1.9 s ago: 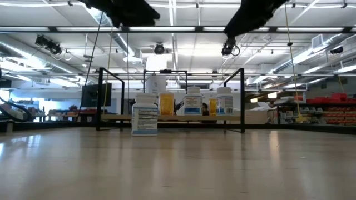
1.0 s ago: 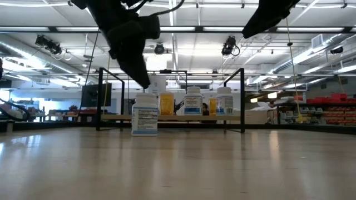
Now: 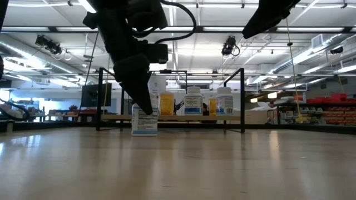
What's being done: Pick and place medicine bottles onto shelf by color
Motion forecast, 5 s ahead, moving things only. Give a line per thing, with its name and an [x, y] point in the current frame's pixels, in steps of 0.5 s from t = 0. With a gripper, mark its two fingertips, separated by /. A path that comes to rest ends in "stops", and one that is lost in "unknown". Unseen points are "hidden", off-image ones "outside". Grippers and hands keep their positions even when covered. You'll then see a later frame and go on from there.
white medicine bottle: [145, 116] [140, 102] [135, 89] [137, 92] [140, 94] [139, 97] [138, 100] [138, 102] stops
robot's left gripper: [148, 112]/[150, 114] [141, 112]/[143, 114] [138, 88]/[140, 88] [139, 88]/[143, 89] [138, 94]/[143, 96] [137, 104]/[142, 106] [136, 103]/[143, 105] [136, 101]/[145, 104] [140, 99]/[147, 102] [141, 81]/[149, 83] [124, 88]/[124, 91]

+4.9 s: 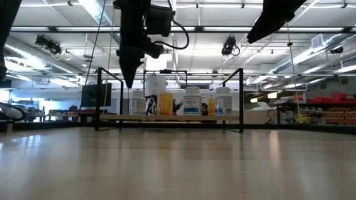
robot's left gripper: [128, 85]/[130, 87] [109, 111]/[105, 119] [112, 120]/[111, 127] [115, 122]/[115, 128] [113, 122]/[113, 128] [112, 123]/[111, 128] [115, 122]/[114, 127] [118, 122]/[117, 127] [122, 122]/[123, 125] [135, 113]/[136, 115] [193, 50]/[197, 38]
robot's right gripper: [249, 39]/[249, 43] [248, 39]/[249, 43] [248, 38]/[249, 43] [248, 38]/[249, 43] [261, 68]/[255, 73] [243, 90]/[242, 90] [238, 91]/[238, 91] [238, 92]/[238, 92] [239, 93]/[239, 93] [237, 90]/[237, 91] [250, 58]/[249, 64]

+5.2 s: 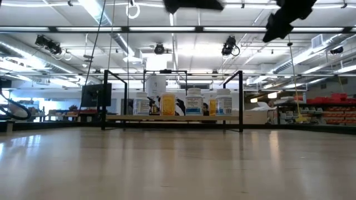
robot's left gripper: [217, 14]/outside [218, 42]/[223, 27] [177, 76]/[179, 72] [161, 66]/[162, 55] [160, 59]/[160, 47] [160, 59]/[160, 46] [160, 59]/[160, 46] [160, 59]/[160, 46] [160, 59]/[160, 46] [152, 66]/[149, 55] [129, 77]/[124, 73]
robot's right gripper: [266, 35]/[261, 43] [308, 31]/[296, 44] outside/[330, 50] outside outside outside outside outside outside outside [240, 45]/[225, 58]

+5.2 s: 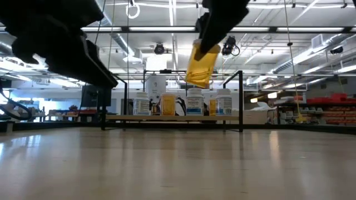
amber pill bottle: [202, 63] [177, 84] [167, 97] [157, 111] [153, 117] stops
robot's left gripper: [117, 85]/[112, 86] [98, 101]/[96, 107] [90, 84]/[86, 85] [86, 81]/[81, 79] [87, 79]/[82, 77] [93, 77]/[90, 74] [130, 77]/[135, 69] [148, 83]/[153, 79] [152, 96]/[154, 94] [150, 108]/[151, 108] [155, 111]/[156, 114]
robot's right gripper: [208, 50]/[201, 59] [176, 71]/[176, 74] [149, 92]/[151, 92] [147, 99]/[150, 99] [147, 108]/[149, 108] [147, 96]/[149, 99] [186, 35]/[183, 46] [249, 41]/[239, 52] [256, 40]/[247, 47] [261, 29]/[253, 38] [262, 30]/[254, 39]

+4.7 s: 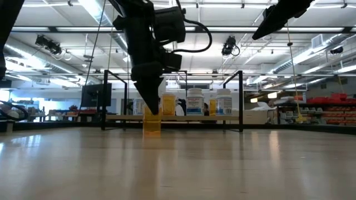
amber pill bottle: [152, 118] [152, 118] [150, 117] [140, 110] [133, 117] [122, 123] [98, 124] [71, 124] [63, 124] [76, 124] [91, 115]
robot's left gripper: [154, 112]/[155, 114] [155, 111]/[156, 114] [155, 112]/[155, 113] [143, 105]/[143, 106] [136, 91]/[137, 92] [135, 93]/[137, 94] [118, 82]/[105, 83] [93, 97]/[62, 109] [74, 119]/[42, 129] [87, 119]/[60, 131] [91, 122]/[75, 130]
robot's right gripper: [262, 30]/[254, 39] [262, 31]/[254, 39] [262, 31]/[254, 39] [263, 32]/[255, 40] [264, 33]/[256, 41] [265, 33]/[256, 41] [270, 48]/[261, 53] [260, 38]/[252, 45] [264, 38]/[255, 48] stops

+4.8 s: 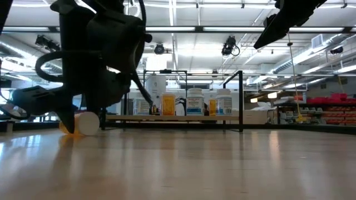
amber pill bottle: [79, 123] [110, 102] [134, 87] [135, 93] [135, 99] [134, 101] [135, 102] stops
robot's left gripper: [90, 121]/[70, 131] [105, 114]/[94, 123] [134, 79]/[140, 83] [128, 83]/[138, 83] [131, 96]/[142, 96] [130, 99]/[141, 100] [129, 102]/[142, 102] [131, 101]/[146, 101] stops

